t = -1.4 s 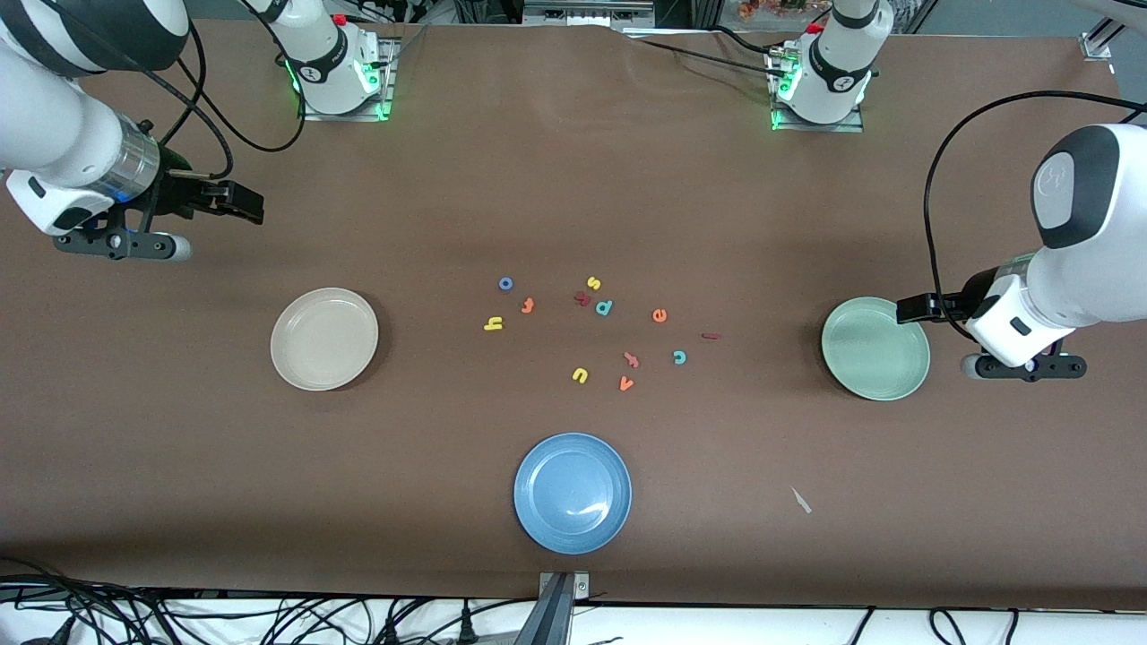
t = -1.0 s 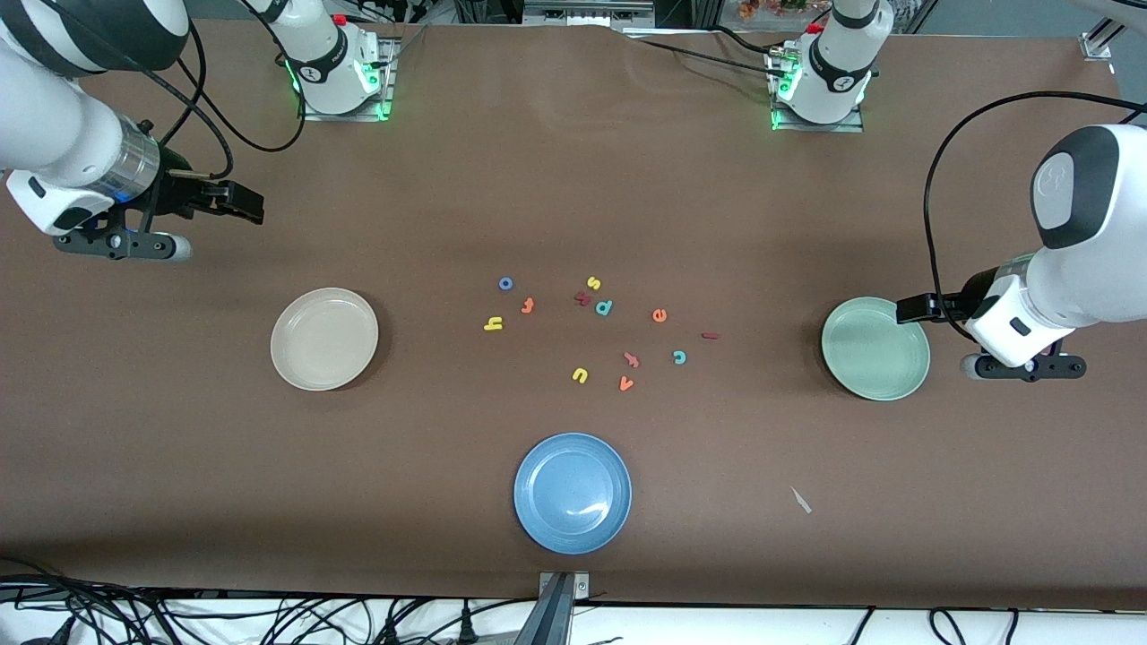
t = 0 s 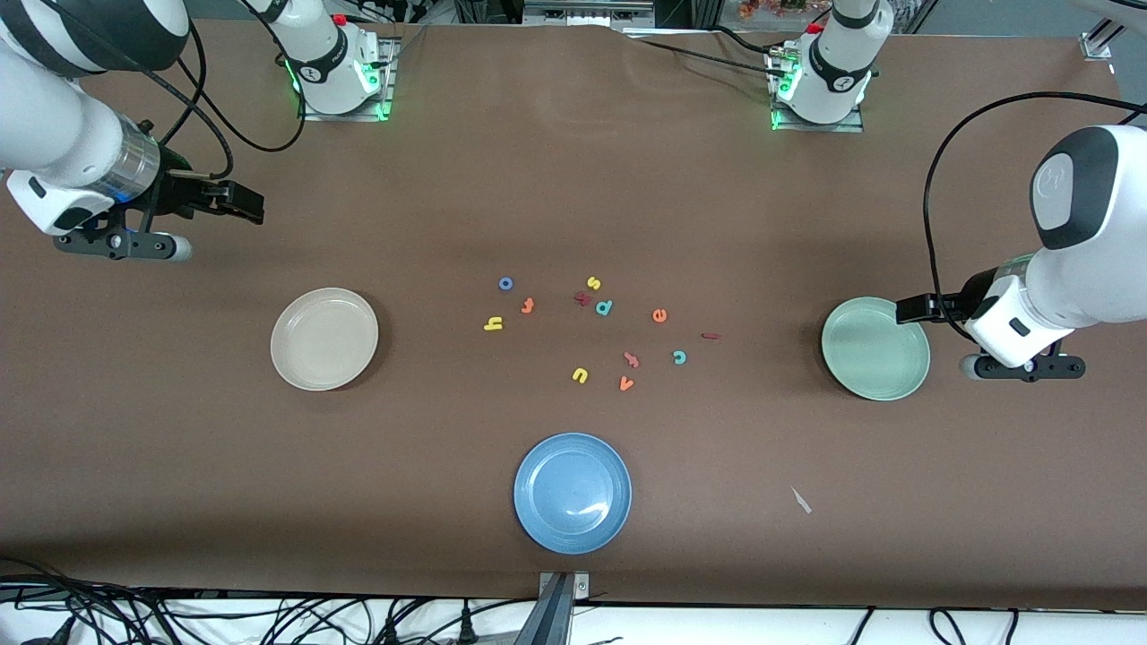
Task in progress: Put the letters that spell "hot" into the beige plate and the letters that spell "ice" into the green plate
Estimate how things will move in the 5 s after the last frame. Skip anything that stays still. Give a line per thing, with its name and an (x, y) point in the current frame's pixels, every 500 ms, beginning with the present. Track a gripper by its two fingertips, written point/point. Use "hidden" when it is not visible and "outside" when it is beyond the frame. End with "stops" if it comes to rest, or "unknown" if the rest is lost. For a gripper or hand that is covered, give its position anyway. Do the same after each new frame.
robot's left gripper: (900, 316)/(960, 316) (900, 316)/(960, 316) (898, 317)/(958, 317) (893, 318)/(953, 318) (850, 326)/(905, 321) (786, 345)/(833, 320) (745, 357)/(775, 318) (717, 354)/(738, 314) (708, 355)/(722, 323) (704, 355)/(717, 325) (703, 352)/(713, 331)
robot's right gripper: (194, 213)/(258, 218) (195, 213)/(258, 218) (195, 213)/(258, 218) (197, 215)/(260, 220) (198, 215)/(261, 220) (198, 215)/(261, 220) (196, 215)/(259, 220) (196, 216)/(259, 221) (197, 216)/(260, 221) (198, 217)/(261, 222) (258, 244)/(314, 253)

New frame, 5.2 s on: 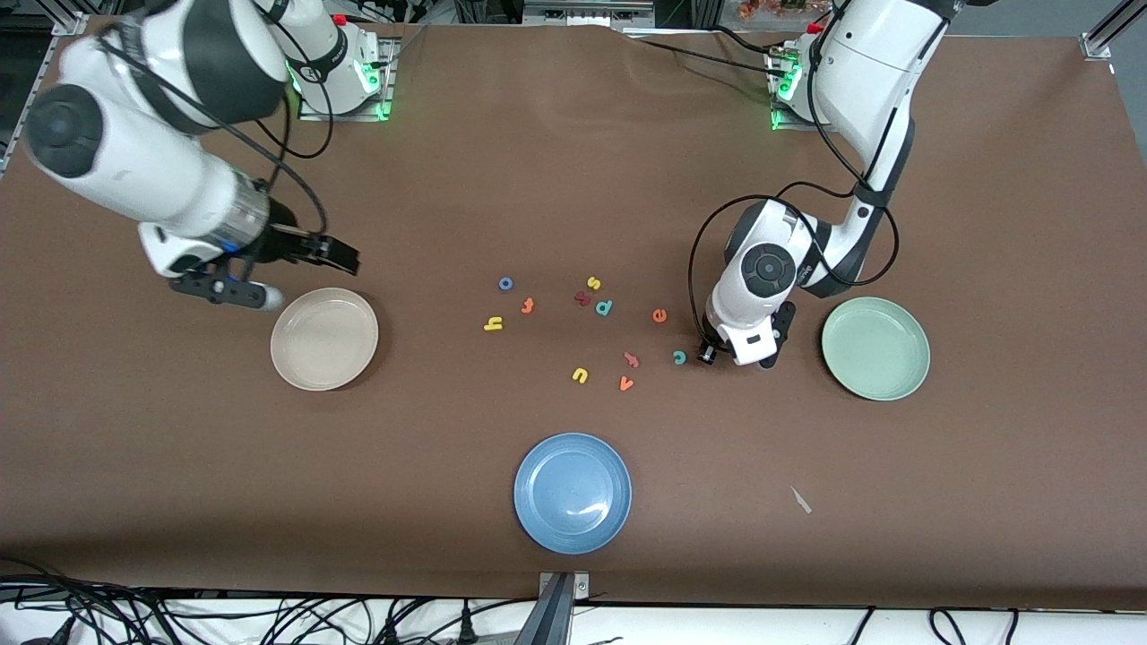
robot's left gripper: (703, 349)/(709, 335) (710, 340)/(712, 337) (792, 326)/(795, 324) (856, 327)/(860, 326) (850, 336)/(863, 331) (804, 347)/(843, 325) (734, 363)/(758, 324) (691, 377)/(706, 336) (682, 387)/(695, 347) (671, 381)/(684, 343) (672, 375)/(682, 348)
robot's right gripper: (295, 257)/(350, 268) (385, 283)/(437, 295) (445, 291)/(496, 298) (456, 309)/(503, 313) (469, 314)/(514, 316) (471, 327)/(515, 328) (485, 331)/(512, 331) (486, 330)/(505, 330) (453, 327)/(454, 327) (462, 323)/(476, 323) (461, 321)/(495, 327)

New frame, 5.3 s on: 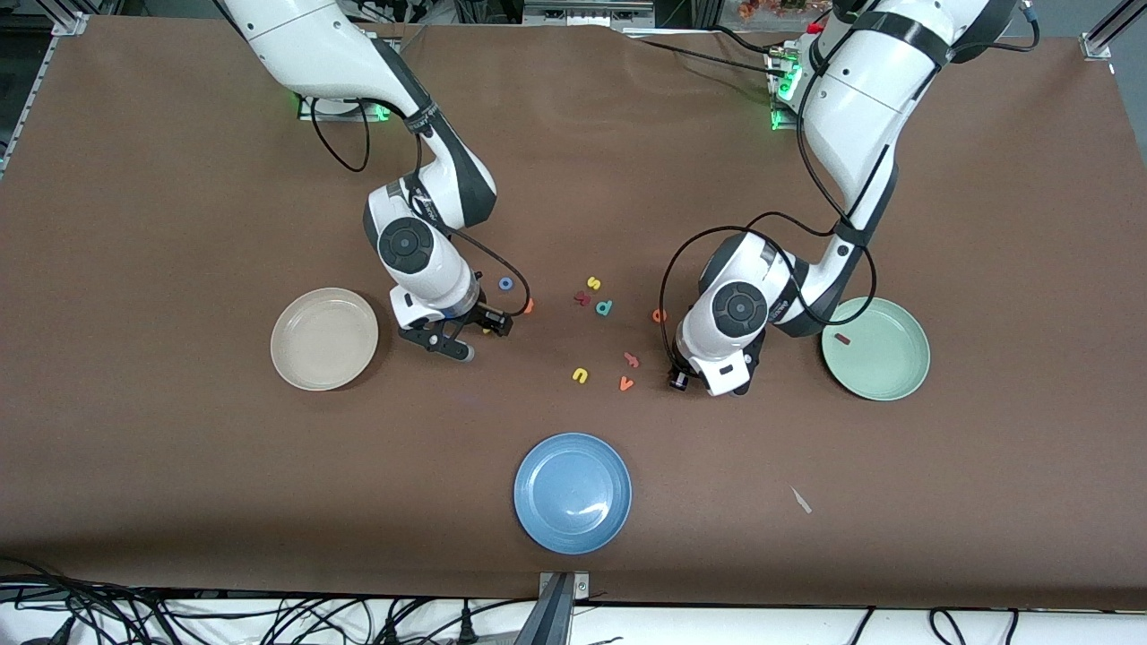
yellow letter h: hidden (489, 324) (489, 324) hidden hidden hidden (353, 321) (355, 317) hidden (357, 314) (357, 314)
robot's left gripper: (673, 372)/(681, 350) (682, 358)/(687, 347) (776, 335)/(786, 326) (885, 329)/(898, 325) (889, 331)/(907, 327) (848, 341)/(894, 326) (736, 334)/(771, 303) (669, 339)/(698, 306) (653, 325)/(678, 295) (648, 316)/(663, 298) (652, 320)/(667, 302)
robot's right gripper: (467, 320)/(499, 332) (472, 317)/(500, 332) (476, 318)/(500, 332) (489, 323)/(499, 328) (481, 318)/(492, 323) (403, 322)/(416, 325) (328, 330)/(342, 329) (318, 327)/(350, 324) (363, 318)/(402, 321) (460, 301)/(494, 316) (494, 278)/(526, 293)

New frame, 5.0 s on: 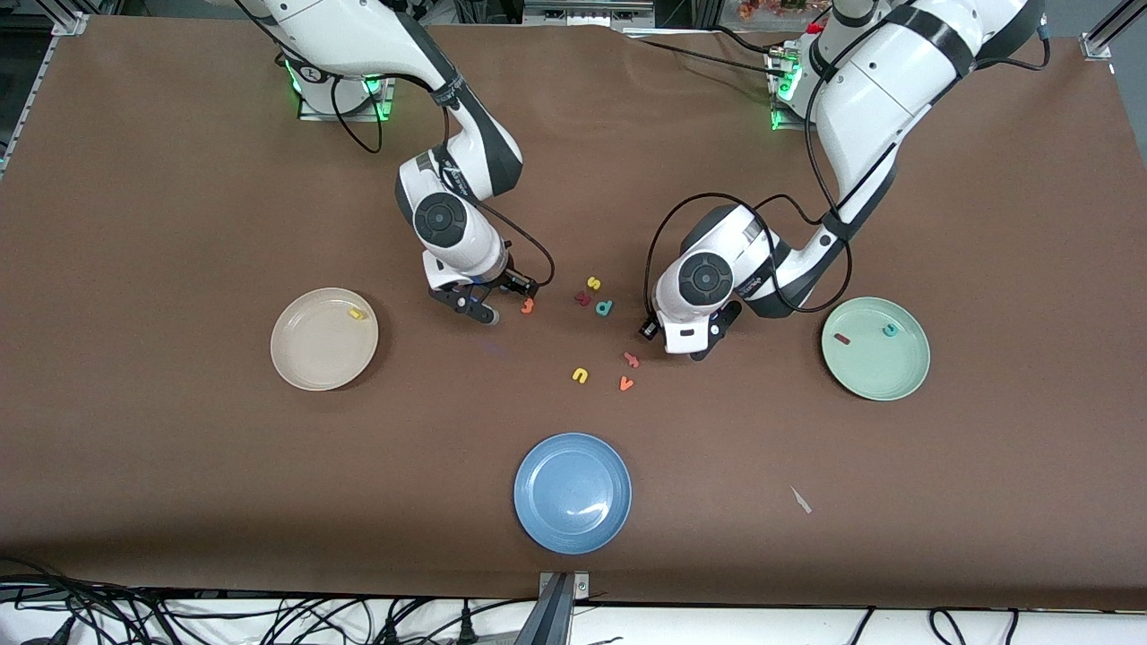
blue letter o: hidden (505, 283) (505, 283) (505, 283) (505, 283) hidden hidden hidden (354, 327) stops
orange letter e: hidden hidden hidden hidden (847, 321) (864, 329) (873, 333) stops
robot's left gripper: (652, 321)/(667, 302) (652, 328)/(666, 309) (653, 326)/(661, 316) (710, 329)/(719, 319) (869, 327)/(883, 321) (880, 329)/(905, 320) (885, 343)/(931, 325) (896, 351)/(942, 331) stops
robot's right gripper: (494, 277)/(525, 293) (483, 271)/(514, 286) (492, 269)/(520, 281) (493, 274)/(516, 284) (499, 282)/(515, 288) (490, 287)/(503, 291) (426, 298)/(439, 300) (323, 311)/(338, 311) (310, 309)/(349, 309) (368, 296)/(411, 303) (454, 294)/(493, 309)

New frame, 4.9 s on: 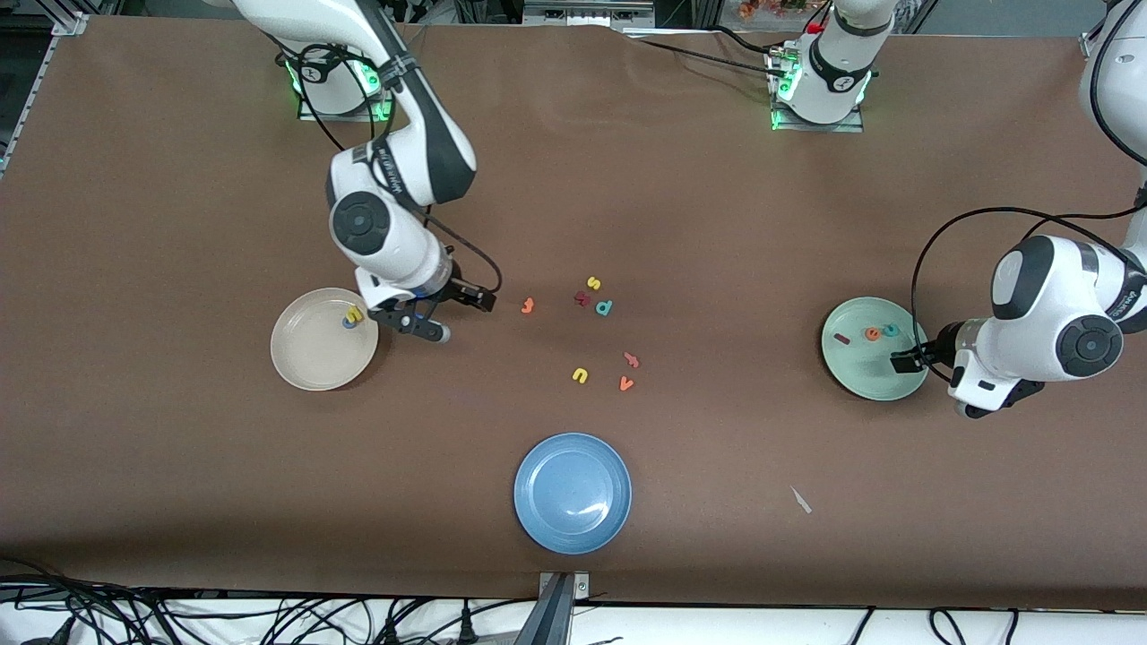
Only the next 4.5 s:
orange letter t: (527, 306) hidden hidden hidden (514, 308) (461, 314) (408, 320) hidden (335, 331) (335, 331)
robot's right gripper: (446, 293)/(485, 307) (502, 299)/(538, 317) (513, 298)/(547, 314) (520, 302)/(541, 311) (520, 304)/(539, 313) (520, 310)/(528, 314) (435, 312)/(445, 314) (326, 317)/(337, 316) (297, 318)/(333, 316) (259, 307)/(312, 308)

